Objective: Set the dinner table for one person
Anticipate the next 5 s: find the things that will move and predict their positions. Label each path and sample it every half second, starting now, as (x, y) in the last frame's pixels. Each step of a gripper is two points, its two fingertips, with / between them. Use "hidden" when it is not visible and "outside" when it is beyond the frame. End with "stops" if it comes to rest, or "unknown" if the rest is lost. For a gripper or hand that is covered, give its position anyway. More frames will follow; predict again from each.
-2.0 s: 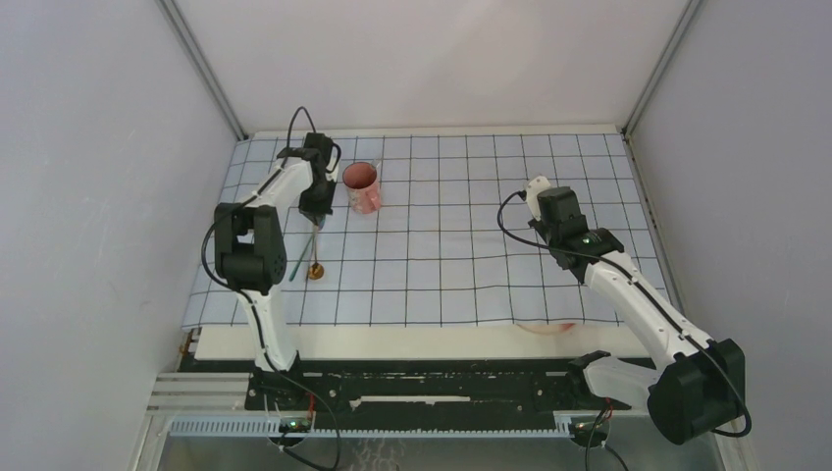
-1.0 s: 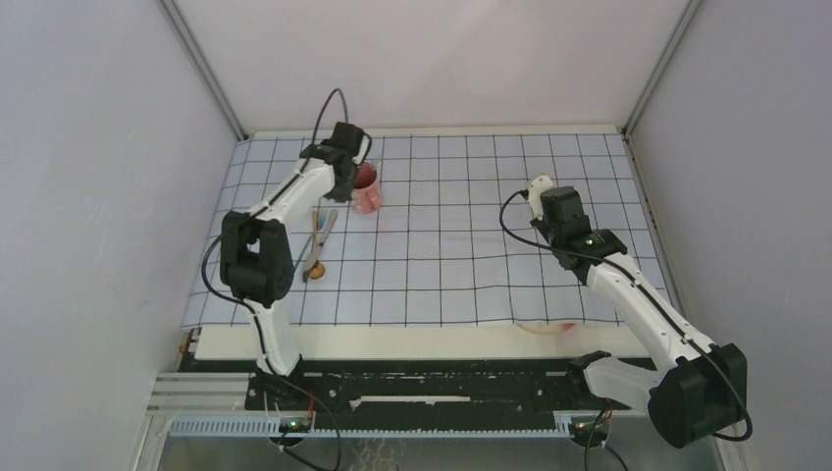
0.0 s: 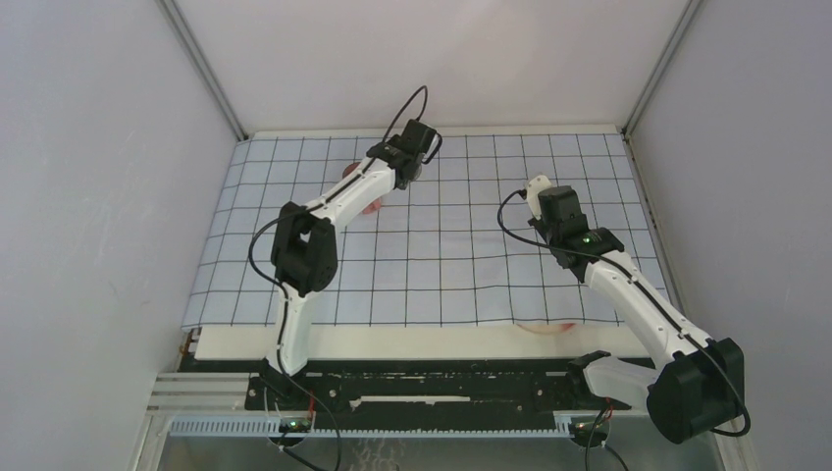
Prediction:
silver fork: hidden hidden hidden hidden hidden hidden (365, 156) (368, 153) (372, 146) (369, 137) hidden
robot's left gripper: (380, 169)/(391, 177) (381, 164)/(391, 172) (376, 158)/(384, 165) (375, 161)/(380, 166) (375, 161)/(378, 163) (376, 161)/(376, 161) (374, 160)/(374, 160) (367, 138)/(367, 138) (380, 133)/(380, 133) (381, 117)/(381, 117) (326, 150)/(326, 150)

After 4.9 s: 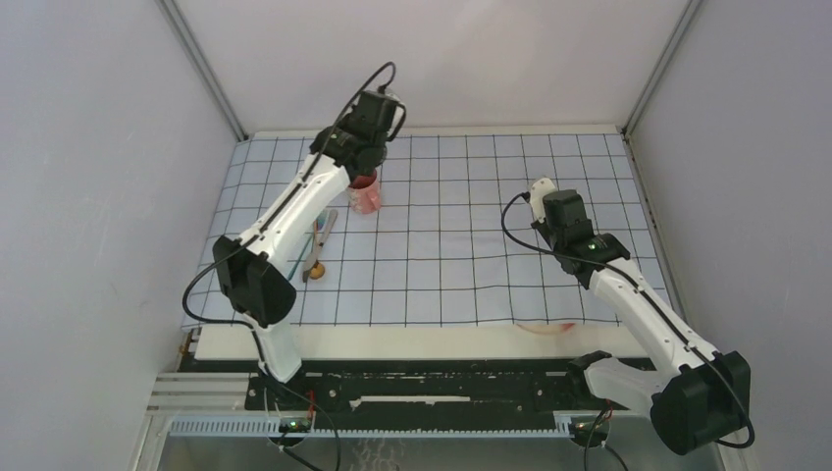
silver fork: hidden hidden (322, 245) (326, 256) (329, 263) stops
robot's left gripper: (335, 141)/(335, 141) (321, 213)/(321, 213) (325, 229)/(325, 229) (325, 228)/(328, 230) (322, 202)/(333, 208) (356, 193)/(373, 204) (359, 195)/(378, 208) (356, 198)/(375, 211) stops
robot's right gripper: (567, 233)/(567, 233) (564, 235)/(564, 235) (563, 237)/(563, 237) (563, 238)/(563, 238) (589, 235)/(589, 234) (639, 284)/(650, 283) (642, 307)/(657, 309) (631, 307)/(646, 309) (629, 308)/(639, 309) (630, 304)/(630, 304) (602, 254)/(602, 254)

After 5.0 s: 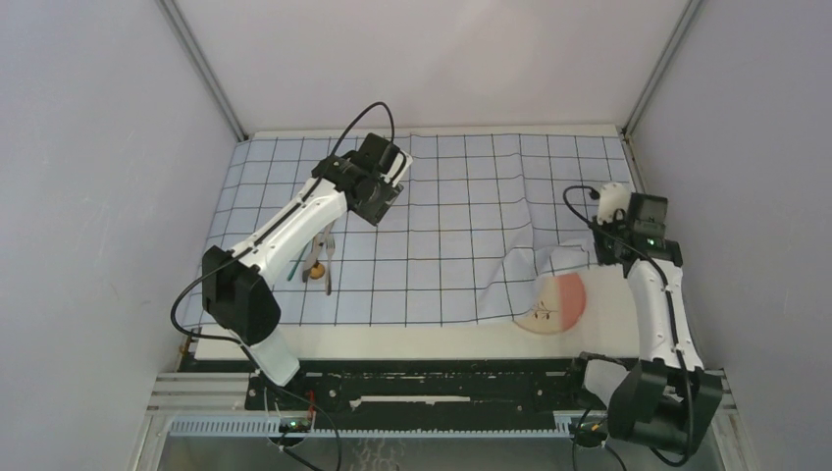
blue checked tablecloth: (413, 226) (389, 228) (372, 229) (363, 230) (356, 230) stops
robot's left gripper: (355, 204)/(373, 216) (356, 204)/(374, 216) (357, 207)/(374, 220) (357, 207)/(374, 220) (357, 207)/(374, 220) (357, 207)/(374, 220) (359, 208)/(376, 221) (410, 203)/(425, 216) (415, 213)/(430, 226) (406, 224)/(421, 238) (404, 220)/(419, 234)
robot's right gripper: (598, 250)/(598, 250) (529, 239)/(529, 239) (487, 236)/(487, 236) (465, 258)/(465, 258) (443, 279)/(443, 279) (441, 295)/(448, 275) (488, 218)/(508, 199) (562, 261)/(586, 254) (567, 278)/(567, 278) (567, 295)/(567, 295) (588, 276)/(588, 276)

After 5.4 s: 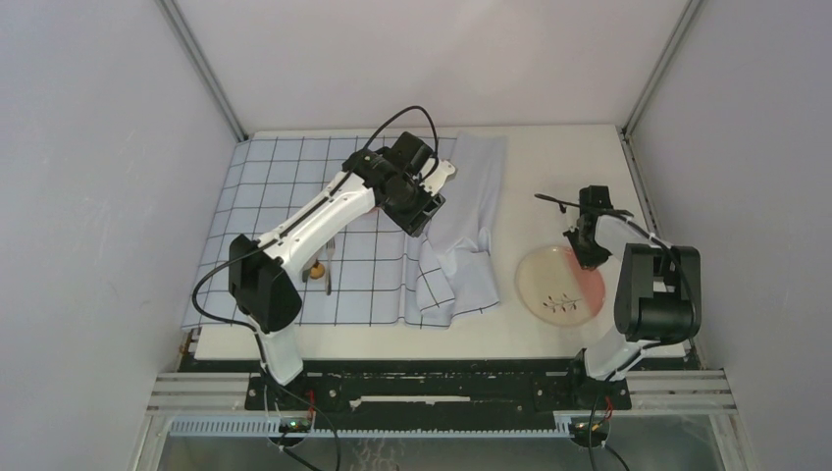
cream and pink plate: (560, 285) (568, 278) (574, 272) (577, 268) (577, 268) (577, 268) (576, 268) (571, 262) (568, 260) (563, 259) (558, 258)
robot's left gripper: (404, 220)/(420, 234) (406, 221)/(422, 236) (408, 223)/(423, 237) (421, 220)/(436, 234) (477, 219)/(492, 226) (491, 253)/(507, 252) (488, 258)/(503, 258) (486, 259)/(502, 260) (483, 259)/(499, 261) (483, 254)/(500, 257) (493, 254)/(509, 255)
robot's right gripper: (592, 268)/(592, 268) (593, 254)/(593, 254) (598, 243)/(598, 243) (604, 203)/(614, 201) (628, 256)/(647, 258) (616, 269)/(634, 272) (619, 294)/(640, 298) (610, 289)/(627, 293) (600, 282)/(615, 284) (589, 271)/(604, 271) (586, 269)/(602, 270)

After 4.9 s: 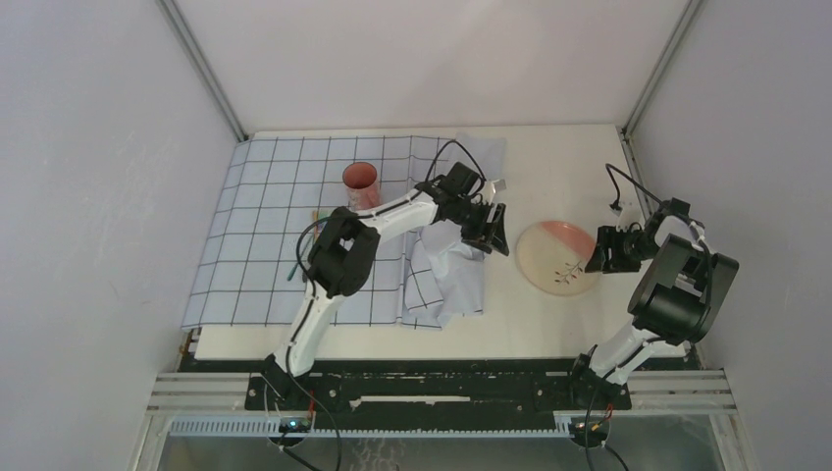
robot's left gripper: (493, 253)/(509, 254) (498, 248)/(514, 249) (505, 250)/(521, 251) (514, 252)/(530, 253) (518, 255)/(534, 255) (519, 257)/(536, 257) stops
robot's right gripper: (586, 269)/(602, 269) (585, 269)/(600, 269) (583, 264)/(598, 265) (578, 262)/(593, 263) (573, 260)/(587, 262) (578, 260)/(591, 263) (610, 250)/(630, 251) (608, 265)/(627, 269) (587, 256)/(603, 260) (584, 253)/(598, 257) (584, 251)/(595, 254)

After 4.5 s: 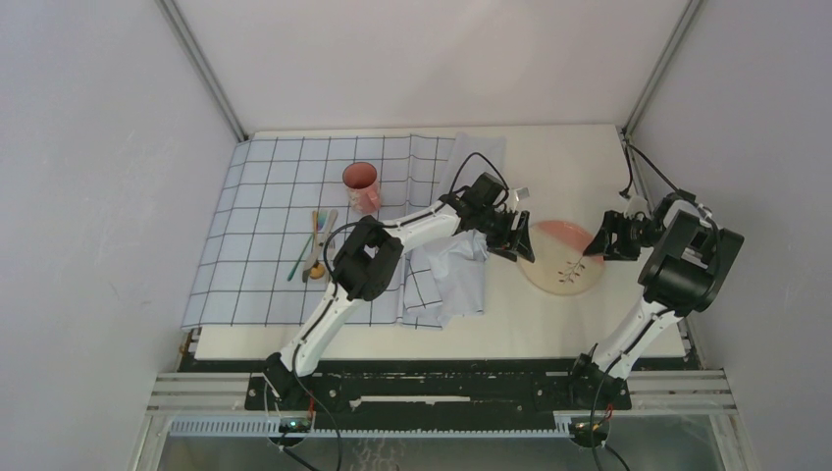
cream and pink plate: (560, 256) (558, 256) (551, 253) (548, 250) (546, 245) (555, 250) (570, 241) (574, 235) (558, 223) (511, 215) (475, 227)
robot's left gripper: (518, 261)/(534, 262) (517, 262)/(533, 262) (509, 250)/(526, 251) (509, 248)/(526, 250) (507, 248)/(524, 249) (515, 256)/(531, 257) (515, 255)/(532, 257) (504, 235)/(520, 237) (458, 199)/(476, 203) (396, 175)/(416, 178) (348, 187)/(368, 187)
robot's right gripper: (583, 253)/(598, 257) (584, 251)/(595, 254) (580, 251)/(589, 255) (579, 252)/(586, 255) (578, 247)/(584, 248) (566, 246)/(567, 248) (570, 244)/(571, 245) (586, 235)/(587, 235) (569, 222)/(570, 223) (526, 204)/(527, 204) (473, 220)/(474, 221)

